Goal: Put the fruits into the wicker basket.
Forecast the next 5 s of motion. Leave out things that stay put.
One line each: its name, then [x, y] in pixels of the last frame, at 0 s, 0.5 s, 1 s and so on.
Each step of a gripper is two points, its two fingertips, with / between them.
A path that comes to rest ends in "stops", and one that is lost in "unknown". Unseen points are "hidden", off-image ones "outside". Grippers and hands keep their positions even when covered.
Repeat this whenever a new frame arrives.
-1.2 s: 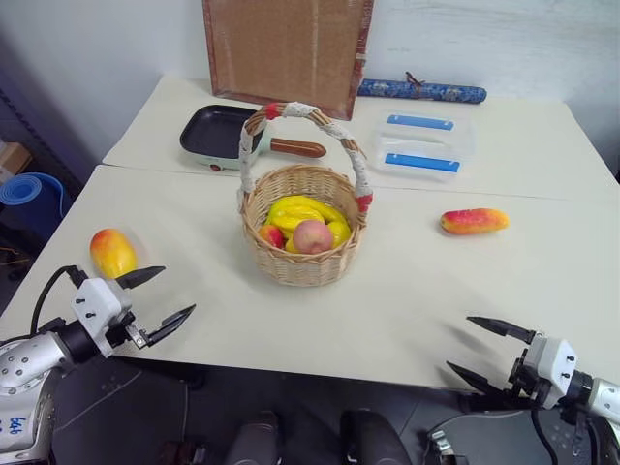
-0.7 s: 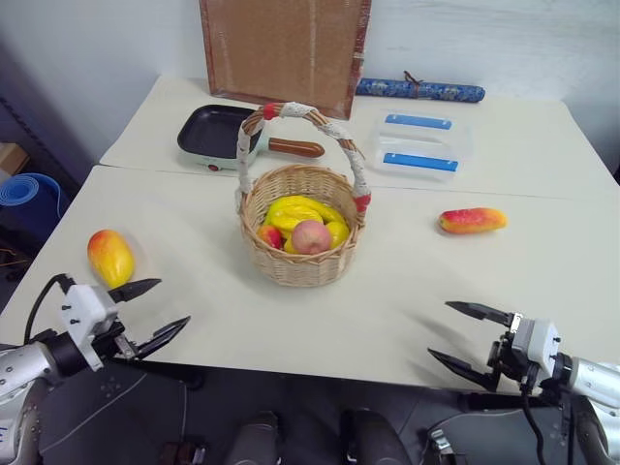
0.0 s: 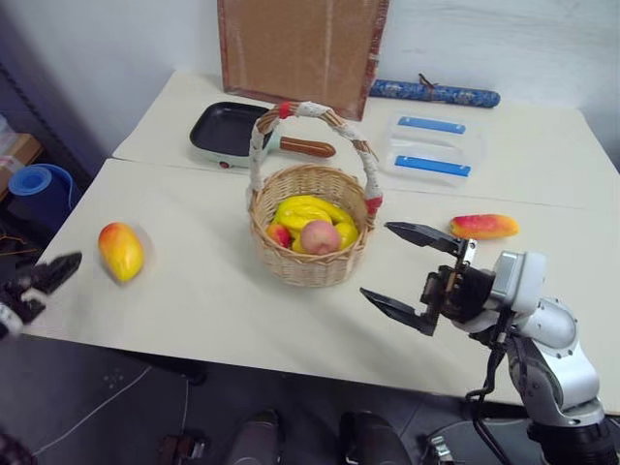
yellow-orange mango: [121, 252] [118, 253] [195, 227] [290, 194] [285, 192] [280, 191] [278, 189] [277, 188] stops
slender red-yellow mango: [484, 227] [476, 221] [473, 219] [475, 218] [471, 216] [467, 213] [467, 212] [445, 221] [352, 219] [269, 205] [273, 222]
wicker basket with fruit: [313, 201] [304, 201] [302, 200] [303, 199] [298, 199] [292, 199] [290, 198] [288, 197] stops
left gripper: [81, 253]/[77, 264] [120, 237]/[127, 242] [202, 208]/[220, 225] [282, 167]/[305, 201] [253, 188]/[271, 231] [224, 210]/[237, 260] [217, 216]/[230, 269] [214, 216]/[229, 266] [196, 220]/[215, 266] [182, 219]/[206, 261] [178, 214]/[204, 255]
right gripper: [384, 225]/[359, 289] [384, 223]/[357, 284] [400, 231]/[369, 287] [444, 248]/[403, 294] [447, 227]/[416, 267] [451, 205]/[430, 240] [452, 198]/[437, 223] [435, 205]/[428, 225] [347, 196]/[340, 222] [255, 177]/[245, 219] [302, 192]/[293, 252]

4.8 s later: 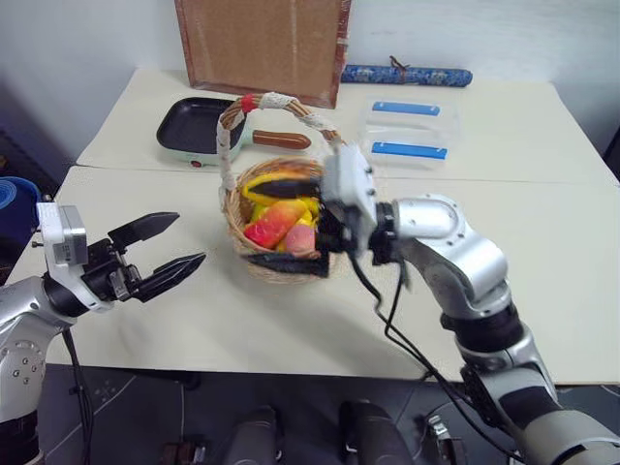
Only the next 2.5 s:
yellow-orange mango: [275, 188] [269, 186] [290, 185] [363, 191] [495, 184] [498, 189]
slender red-yellow mango: [275, 223] [270, 222] [287, 222] [352, 223] [464, 203] [467, 206]
wicker basket with fruit: [287, 197] [280, 196] [301, 197] [373, 199] [491, 186] [495, 188]
left gripper: [180, 214]/[206, 255] [174, 213]/[200, 256] [185, 214]/[209, 258] [204, 212]/[224, 255] [224, 207]/[239, 251] [201, 237]/[220, 279]
right gripper: [248, 189]/[240, 257] [384, 198]/[371, 244] [351, 197]/[345, 218] [389, 193]/[388, 198] [517, 191]/[509, 199] [553, 223]/[519, 247]

